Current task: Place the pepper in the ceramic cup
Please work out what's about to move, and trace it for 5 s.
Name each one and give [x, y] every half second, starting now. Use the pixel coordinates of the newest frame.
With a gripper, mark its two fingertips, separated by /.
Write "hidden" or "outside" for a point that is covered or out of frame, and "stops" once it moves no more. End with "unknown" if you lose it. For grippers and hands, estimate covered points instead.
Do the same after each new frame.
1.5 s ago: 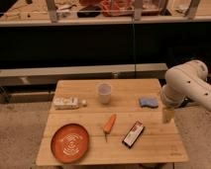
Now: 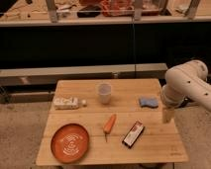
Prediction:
robot's right gripper: [163, 122]/[156, 99] [156, 122]/[149, 98] [146, 122]/[137, 99] [141, 123]/[130, 101] [139, 122]/[126, 102] [137, 123]/[122, 103] [135, 123]/[120, 105] [134, 125]/[117, 108] [131, 126]/[114, 110] [129, 127]/[111, 112] [127, 128]/[108, 114]

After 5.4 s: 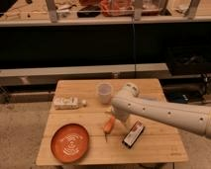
orange pepper: [110, 125] [110, 125] [110, 125] [110, 125] [110, 125] [110, 125] [110, 125] [110, 121] [110, 114] [111, 107] [111, 101]
robot's right gripper: [125, 128]/[106, 116] [122, 129]/[103, 117] [119, 130]/[100, 119] [119, 131]/[100, 119] [118, 131]/[100, 119] [118, 131]/[101, 119] [114, 129]/[105, 122] [111, 121]/[109, 120] [112, 115]/[111, 114] [112, 108]/[111, 107] [110, 103]/[109, 102]

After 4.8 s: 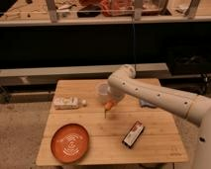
orange pepper: [111, 103] [110, 99] [110, 96] [109, 94] [109, 93] [109, 92] [109, 91] [109, 90] [109, 90] stops
robot's right gripper: [111, 105]/[110, 104] [110, 101]/[109, 99] [109, 97]/[108, 96] [109, 95]/[107, 94] [109, 95]/[107, 94] [109, 95]/[107, 93] [109, 94]/[106, 93] [109, 94]/[106, 92] [109, 93]/[106, 91] stops

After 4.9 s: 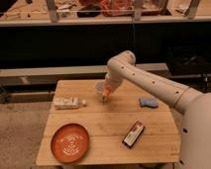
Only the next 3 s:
robot's right gripper: [109, 93]/[105, 90] [109, 92]/[105, 90] [109, 92]/[105, 89] [109, 92]/[105, 89] [110, 92]/[104, 88] stops

